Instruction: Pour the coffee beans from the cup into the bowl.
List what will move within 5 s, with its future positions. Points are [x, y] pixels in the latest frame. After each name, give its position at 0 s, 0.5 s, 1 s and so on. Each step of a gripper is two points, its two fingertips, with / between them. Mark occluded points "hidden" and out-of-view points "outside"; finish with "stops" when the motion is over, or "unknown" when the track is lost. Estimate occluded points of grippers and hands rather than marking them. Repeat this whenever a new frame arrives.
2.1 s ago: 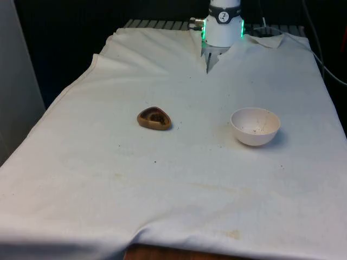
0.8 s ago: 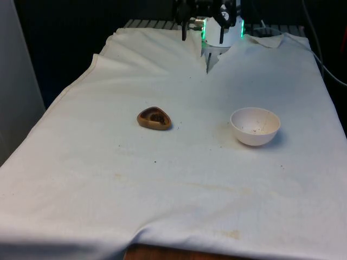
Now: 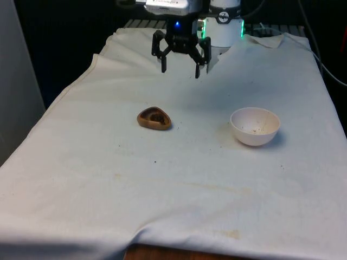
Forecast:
black robot gripper: [164, 72]/[197, 77] [151, 86]/[183, 94] [143, 94]/[174, 103] [139, 101]/[169, 110] [136, 103]/[166, 111] [138, 105]/[166, 112] [136, 104]/[163, 111] [131, 104]/[156, 111] [132, 106]/[155, 113] [134, 109]/[151, 114] [138, 113]/[146, 115]

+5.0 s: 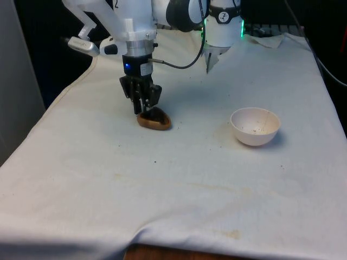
brown wooden cup: [154, 119] [152, 118] [152, 118] [161, 105] [173, 92] [189, 83] [200, 76] [208, 67] [212, 62] [221, 57] [226, 57]
coffee beans: [157, 118] [155, 117] [155, 117] [164, 104] [176, 91] [191, 82] [202, 75] [210, 66] [214, 60] hidden hidden
black robot gripper: [138, 113]/[146, 115] [139, 113]/[143, 115] [139, 113]/[143, 115] [147, 100]/[152, 102] [158, 88]/[163, 89] [172, 79]/[178, 80] [182, 74]/[189, 74] [189, 64]/[196, 65] [191, 59]/[199, 60] [198, 56]/[207, 56] [203, 56]/[211, 56]

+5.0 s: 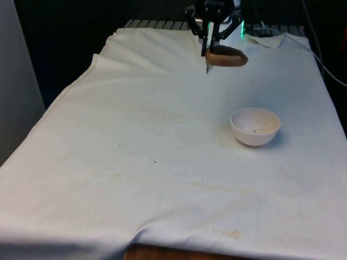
brown wooden cup: [226, 57] [229, 65] [232, 72] [232, 78] [230, 83] [230, 87] [232, 90] [234, 93] [237, 91] [242, 87] [245, 84]
black robot gripper: [203, 56]/[211, 56] [206, 63]/[215, 63] [210, 70]/[219, 70] [209, 74]/[218, 74] [209, 77]/[217, 78] [211, 79]/[218, 81] [214, 80]/[221, 83] [217, 81]/[223, 85] [222, 78]/[228, 82] [229, 71]/[234, 76] [234, 67]/[237, 72]

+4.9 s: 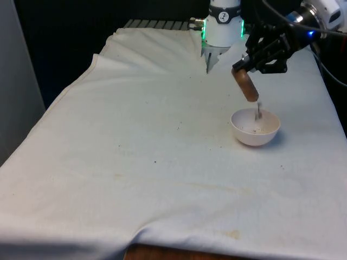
brown wooden cup: [245, 84] [244, 83] [244, 83] [247, 80] [249, 76] [250, 71] [254, 66] [258, 61] [261, 59] [264, 58] [265, 58]
coffee beans: [258, 110] hidden hidden hidden hidden [254, 122] [253, 126] [253, 131] stops
black robot gripper: [234, 67]/[237, 72] [233, 65]/[237, 70] [235, 64]/[238, 70] [240, 61]/[243, 66] [244, 56]/[247, 61] [247, 51]/[250, 56] [253, 46]/[256, 52] [259, 41]/[261, 47] [262, 39]/[264, 45] [266, 38]/[268, 44] [267, 37]/[269, 43]

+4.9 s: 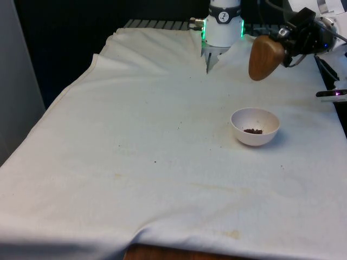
brown wooden cup: [266, 57] [262, 58] [252, 64] [239, 67] [227, 68] [214, 68] [203, 64] [197, 63] [193, 62] [189, 61] [187, 60]
black robot gripper: [268, 37]/[270, 43] [264, 38]/[266, 44] [253, 41]/[255, 47] [238, 44]/[240, 50] [224, 45]/[226, 51] [209, 44]/[211, 51] [198, 41]/[201, 48] [191, 41]/[194, 48] [187, 40]/[189, 47] [183, 39]/[185, 46] [180, 38]/[183, 46]

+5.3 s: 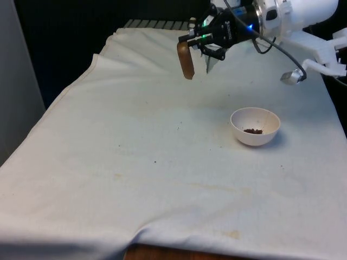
brown wooden cup: [186, 60] [187, 61] [190, 65] [190, 72] [187, 80] [182, 86] [178, 92] [175, 96] [172, 99] [172, 102] [175, 105]
black robot gripper: [179, 38]/[182, 46] [180, 41]/[183, 47] [181, 46]/[185, 52] [181, 54]/[184, 59] [176, 63]/[180, 68] [169, 71]/[175, 76] [164, 78]/[170, 82] [160, 83]/[167, 87] [157, 87]/[164, 91] [157, 91]/[164, 94] [159, 94]/[166, 96]

